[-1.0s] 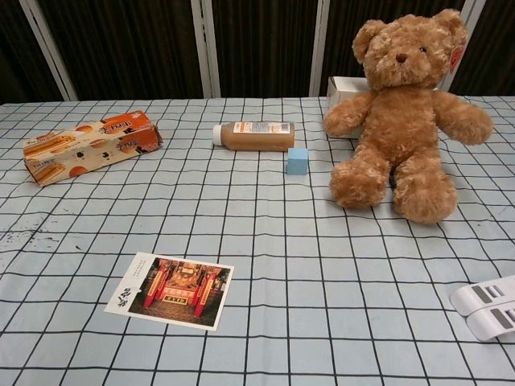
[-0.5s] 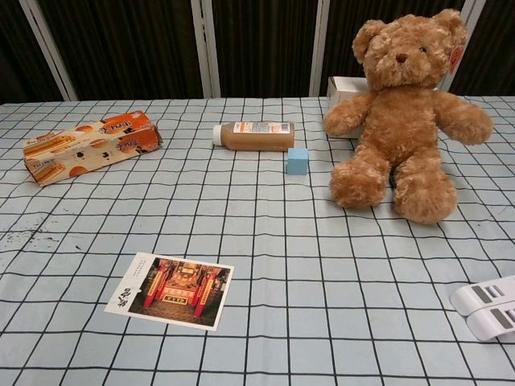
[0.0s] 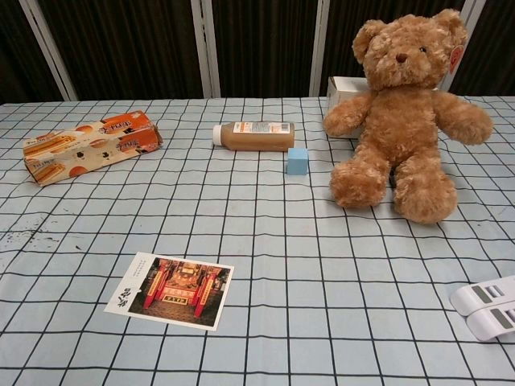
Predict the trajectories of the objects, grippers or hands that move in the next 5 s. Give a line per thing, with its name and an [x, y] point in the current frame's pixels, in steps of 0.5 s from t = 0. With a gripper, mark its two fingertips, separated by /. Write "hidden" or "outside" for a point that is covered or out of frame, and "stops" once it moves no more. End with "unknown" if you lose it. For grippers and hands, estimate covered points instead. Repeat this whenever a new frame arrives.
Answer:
black gripper with orange fingertip: outside outside [504, 124]/[507, 107] [467, 128]/[476, 99] [462, 130]/[470, 104] [455, 127]/[465, 103] [454, 124]/[464, 105] [455, 124]/[464, 105] [459, 126]/[468, 107] [461, 127]/[469, 107] [452, 114]/[461, 97]

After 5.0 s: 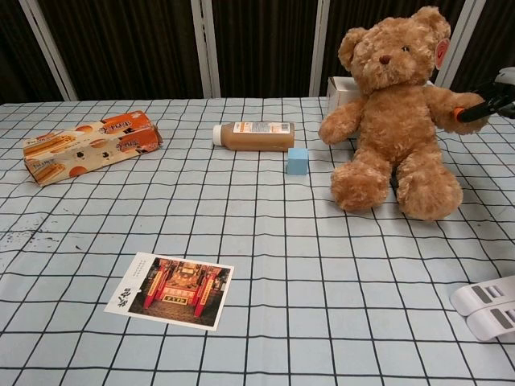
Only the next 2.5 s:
black gripper with orange fingertip: [452, 114]/[461, 97] [445, 115]/[455, 98] [443, 127]/[452, 105] [459, 133]/[471, 102] [486, 142]/[501, 100] outside

